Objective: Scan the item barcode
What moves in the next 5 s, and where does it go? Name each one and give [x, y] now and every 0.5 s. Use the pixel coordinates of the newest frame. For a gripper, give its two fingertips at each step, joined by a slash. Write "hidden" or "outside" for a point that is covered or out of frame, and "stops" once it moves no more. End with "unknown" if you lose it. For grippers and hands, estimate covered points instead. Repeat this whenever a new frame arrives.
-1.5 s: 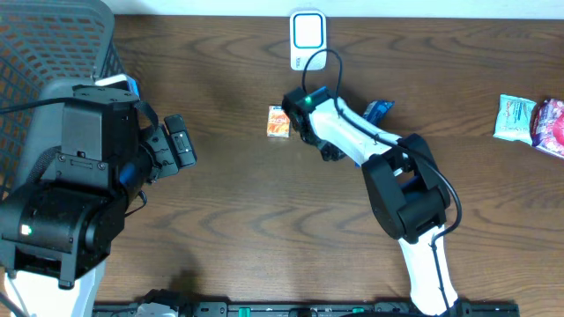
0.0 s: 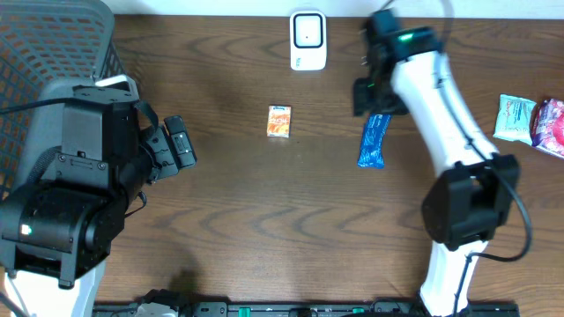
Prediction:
blue Oreo cookie pack: [376, 133] [375, 134] [375, 136] [366, 134] [338, 129] [349, 136] [356, 139] [356, 140] [339, 122] [322, 39] [338, 41]
right gripper: [360, 111]/[397, 111] [353, 136]/[386, 134] [362, 140]/[384, 139] [358, 138]/[372, 136] [333, 129]/[340, 125] [364, 127]/[375, 137] [359, 126]/[380, 126] [351, 142]/[367, 134] [337, 126]/[347, 120] [317, 50]/[323, 42] [331, 51]/[338, 44]

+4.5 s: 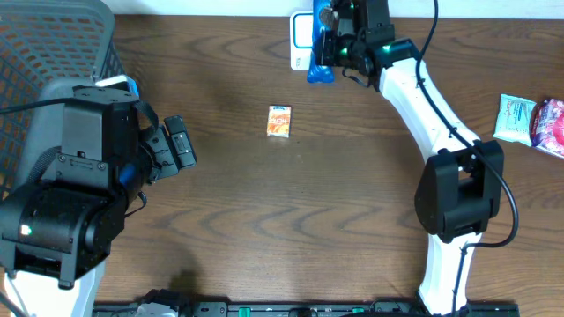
blue Oreo cookie pack: [322, 39] [338, 41] [490, 58] [520, 95] stops
small orange packet: [279, 122] [279, 122] [279, 122] [279, 122] [279, 122] [275, 122] [271, 122] [268, 112] [269, 100] [293, 54] hidden
right gripper: [317, 50]/[323, 42] [331, 51]/[338, 44] [479, 65]/[490, 62] [509, 97]/[516, 91] [361, 82]/[388, 86] [304, 104]/[318, 102] [279, 119]/[287, 113] [272, 111]/[275, 108] [274, 100]/[277, 96] [298, 51]/[302, 47] [296, 36]/[300, 33]

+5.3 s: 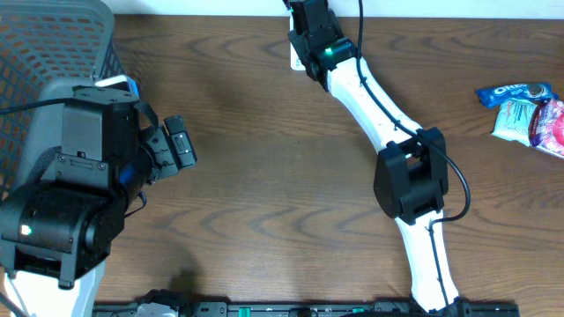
right gripper: [294, 26]/[300, 24] [424, 47]/[431, 43] [492, 68]/[509, 69] [501, 58]/[538, 72] [463, 56]/[515, 71] [439, 118]/[497, 125] [429, 198]/[489, 198] [416, 227]/[477, 225] [398, 206]/[455, 199] [386, 206]/[440, 192] [387, 188]/[441, 175]

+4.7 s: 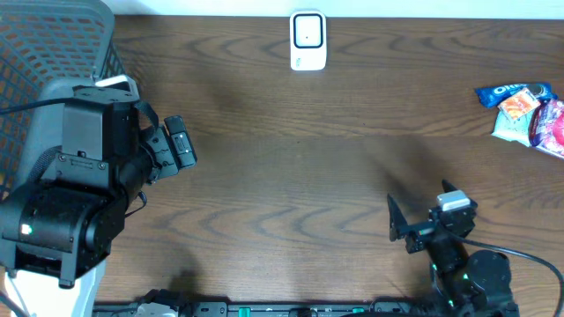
left gripper: [99, 144]/[178, 126] [99, 144]/[178, 126] [99, 144]/[178, 126] [99, 144]/[178, 126] [99, 144]/[178, 126] [99, 144]/[178, 127] [116, 167]/[186, 159] [137, 180]/[194, 184] [135, 172]/[191, 173] [137, 176]/[190, 175] [136, 180]/[187, 176]
right gripper: [389, 195]/[443, 180] [386, 184]/[439, 172] [396, 183]/[449, 174] stops

